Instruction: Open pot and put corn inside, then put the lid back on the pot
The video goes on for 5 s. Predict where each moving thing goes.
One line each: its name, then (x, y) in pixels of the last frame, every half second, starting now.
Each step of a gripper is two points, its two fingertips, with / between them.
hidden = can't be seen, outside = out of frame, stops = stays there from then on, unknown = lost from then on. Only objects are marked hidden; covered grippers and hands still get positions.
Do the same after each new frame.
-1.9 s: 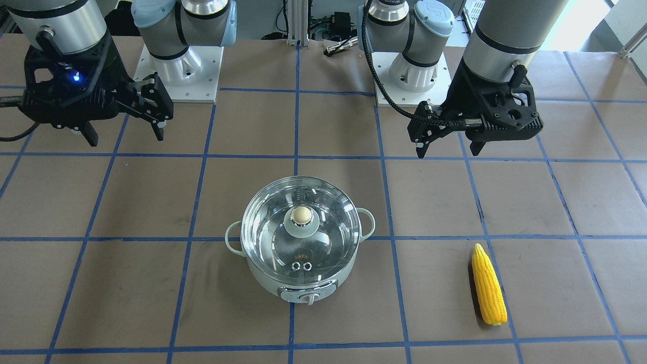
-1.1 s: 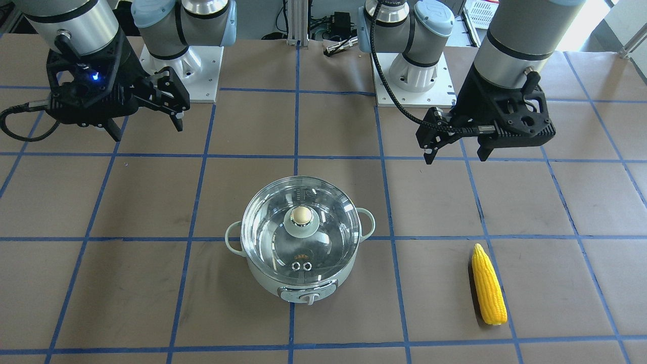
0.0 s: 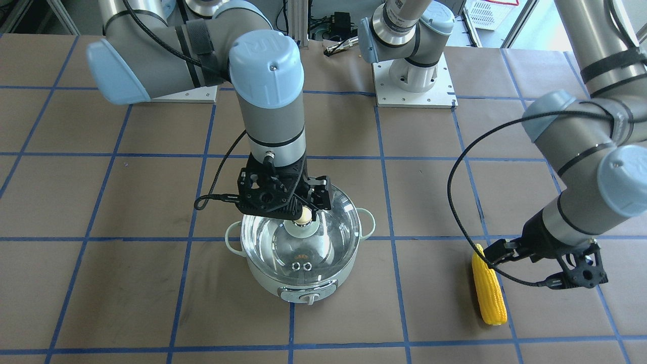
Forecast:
glass pot lid with knob: (301, 229) (301, 229) (301, 229) (301, 229) (301, 229) (301, 229) (301, 229) (301, 229) (301, 228) (297, 226) (250, 216)
yellow corn cob: (488, 285) (489, 285) (490, 284) (492, 282) (499, 275) (506, 268) (500, 268) (494, 268) (488, 269) (488, 269) (468, 264)
robot's left gripper: (529, 258)/(489, 264) (512, 289)/(476, 294) (500, 295)/(474, 299) (498, 293)/(481, 295) (512, 280)/(494, 283) (511, 280)/(496, 282) (504, 281)/(490, 283) (494, 281)/(479, 284) (492, 282)/(478, 284) stops
robot's right gripper: (308, 221)/(261, 214) (319, 229)/(275, 220) (316, 231)/(272, 221) (316, 233)/(272, 223) (314, 231)/(273, 223) (308, 231)/(280, 227) (310, 233)/(281, 228) (314, 232)/(277, 227) (308, 232)/(283, 229) (308, 231)/(284, 228) (273, 212)/(246, 211)

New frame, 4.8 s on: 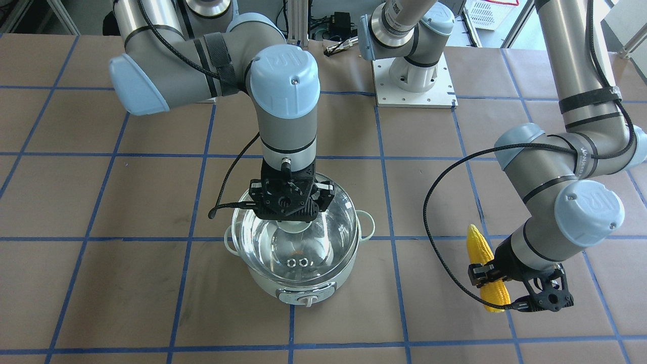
glass pot lid with knob: (295, 225) (206, 206) (115, 187) (52, 173) (50, 171) (49, 169) (49, 169) (50, 169) (77, 173) (135, 182) (193, 192)
yellow corn cob: (488, 269) (447, 259) (395, 245) (337, 229) (321, 232) (304, 234) (302, 238) (301, 241) stops
robot's left gripper: (492, 282)/(477, 284) (471, 278)/(456, 280) (400, 258)/(383, 260) (337, 237)/(320, 240) (317, 238)/(301, 240) (311, 243)/(296, 245) (313, 243)/(293, 245) (330, 224)/(288, 228) (350, 217)/(305, 218) (427, 203)/(379, 202) (468, 170)/(416, 171)
robot's right gripper: (303, 225)/(278, 223) (226, 195)/(196, 196) (114, 173)/(80, 175) (43, 158)/(6, 160) (45, 157)/(8, 158) (46, 154)/(10, 156) (47, 154)/(11, 156) (48, 154)/(13, 156) (58, 154)/(23, 154) (117, 157)/(83, 155) (211, 186)/(181, 184)

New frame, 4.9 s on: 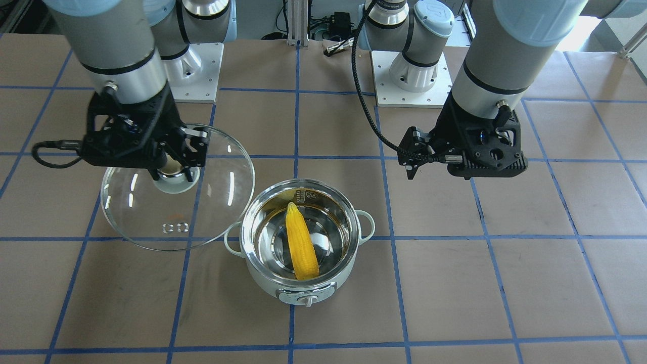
glass pot lid with knob: (178, 188) (236, 205) (294, 221) (305, 227) stops
robot's left gripper: (461, 177)/(410, 177) (478, 160)/(424, 162) (474, 161)/(421, 162) (473, 160)/(420, 160) (461, 157)/(409, 155) stops
robot's right gripper: (183, 177)/(152, 175) (277, 204)/(249, 203) (310, 221)/(284, 218) (312, 231)/(287, 229) (311, 231)/(287, 229) (309, 229)/(285, 227) (310, 229)/(286, 227) (309, 229)/(285, 227) (308, 228)/(284, 226) (310, 230)/(285, 228) (313, 228)/(275, 225)

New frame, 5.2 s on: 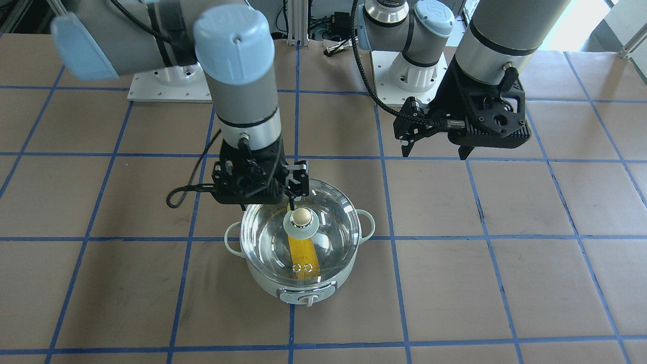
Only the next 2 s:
robot's right gripper: (287, 211)/(244, 210) (182, 132)/(125, 134) (164, 109)/(103, 110) (164, 113)/(104, 114) (164, 114)/(103, 116)

